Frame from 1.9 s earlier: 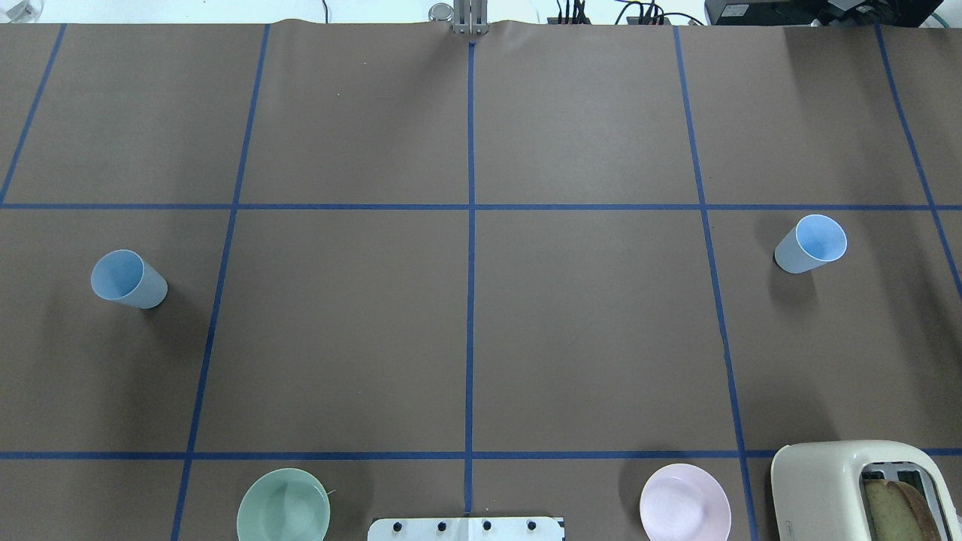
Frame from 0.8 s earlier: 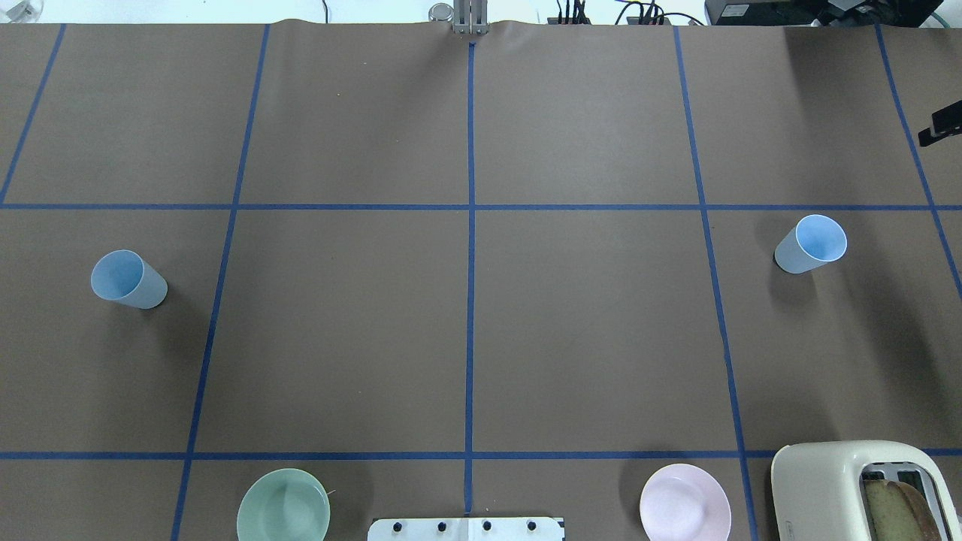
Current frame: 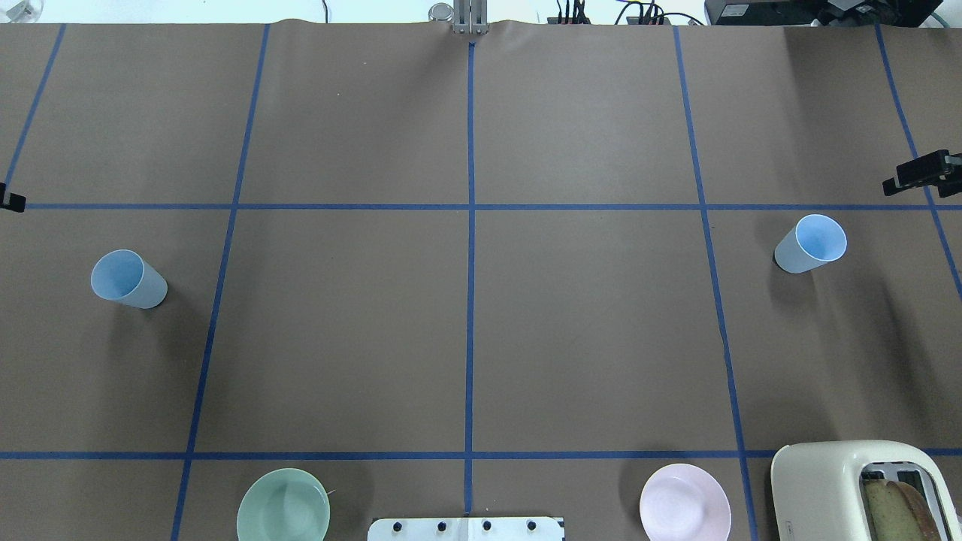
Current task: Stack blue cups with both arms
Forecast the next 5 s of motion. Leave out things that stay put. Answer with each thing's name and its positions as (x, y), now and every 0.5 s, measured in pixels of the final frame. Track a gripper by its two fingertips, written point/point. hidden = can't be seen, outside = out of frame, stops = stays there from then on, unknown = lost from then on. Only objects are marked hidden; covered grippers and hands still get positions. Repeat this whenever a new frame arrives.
light blue cup: (129, 280) (129, 280) (129, 280) (129, 280) (129, 280) (131, 284) (175, 261) (255, 224) (340, 239) (398, 261) (437, 279)
robot's left gripper: outside/(50, 224) (55, 258)/(104, 263) (71, 276)/(119, 284) (76, 278)/(123, 286) (82, 278)/(123, 285) (111, 282)/(113, 283) (146, 270)/(147, 270) (231, 224)/(232, 224) (323, 244)/(325, 243) (386, 269)/(388, 268) (414, 284)/(415, 284)
robot's right gripper: (885, 194)/(936, 196) (878, 193)/(928, 195) (877, 192)/(928, 194) (878, 191)/(928, 194) (877, 191)/(927, 193) (876, 189)/(926, 191) (869, 194)/(920, 195) (846, 205)/(896, 207) (833, 211)/(883, 213) (829, 220)/(879, 221) (821, 229)/(871, 230)

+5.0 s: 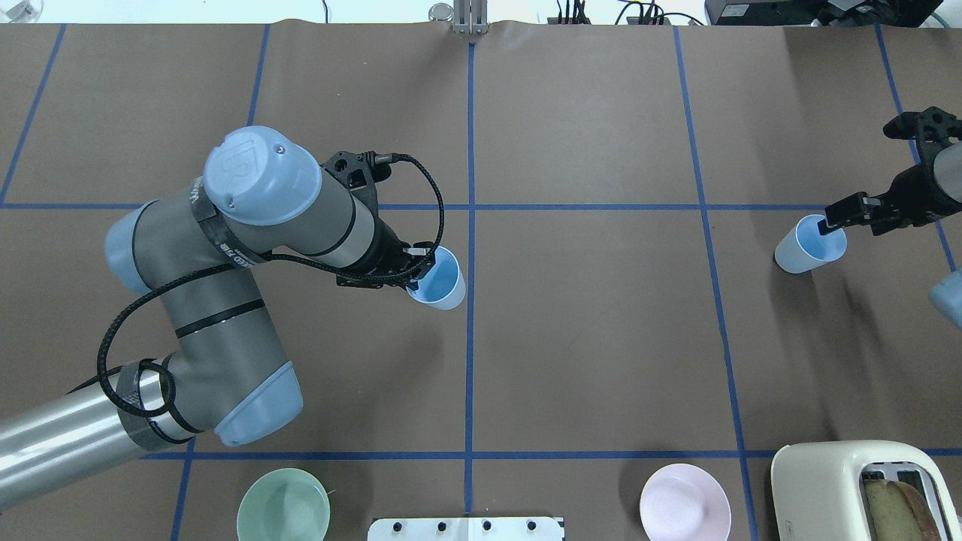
light blue cup: (436, 278) (444, 283) (446, 285) (455, 283) (460, 282) (463, 289) stops
light blue cup: (812, 243) (812, 243) (811, 242) (801, 221) (792, 178) (780, 146) (776, 137) (771, 131) (647, 151) (551, 188) (496, 225)
robot's left gripper: (413, 283)/(415, 283) (421, 289)/(423, 289) (424, 291)/(425, 291) (438, 287)/(440, 287) (439, 287)/(441, 287) (441, 295)/(443, 295) (436, 299)/(453, 296) (387, 275)/(446, 271) (214, 178)/(270, 187) (62, 139)/(111, 155) outside/(26, 148)
robot's right gripper: (822, 228)/(872, 229) (817, 235)/(864, 234) (831, 239)/(836, 239) (823, 212)/(824, 212) (814, 155)/(815, 155) (806, 138)/(808, 139) (805, 135)/(807, 135) (791, 124)/(792, 124) (662, 152)/(664, 152) (572, 194)/(574, 194) (525, 227)/(526, 228)

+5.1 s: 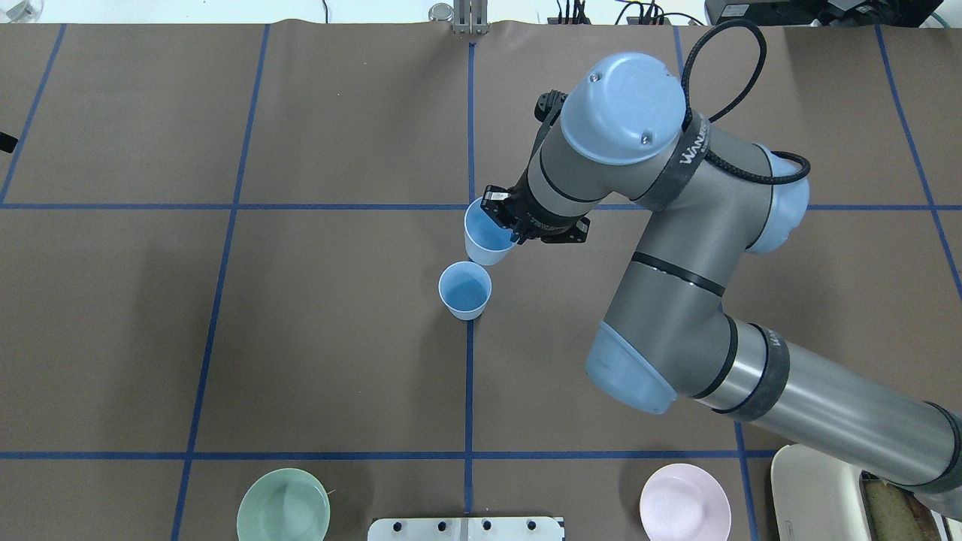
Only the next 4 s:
light blue cup: (489, 231) (475, 255) (470, 263) (467, 270) (465, 278) stops
robot's left gripper: outside/(18, 146) outside outside outside outside outside outside outside outside
robot's right gripper: (519, 234)/(521, 234) (501, 263)/(502, 264) (495, 273)/(497, 274) (492, 276)/(494, 277) (483, 270)/(502, 275) (527, 198)/(584, 212) (756, 120)/(818, 123) (928, 110)/outside outside

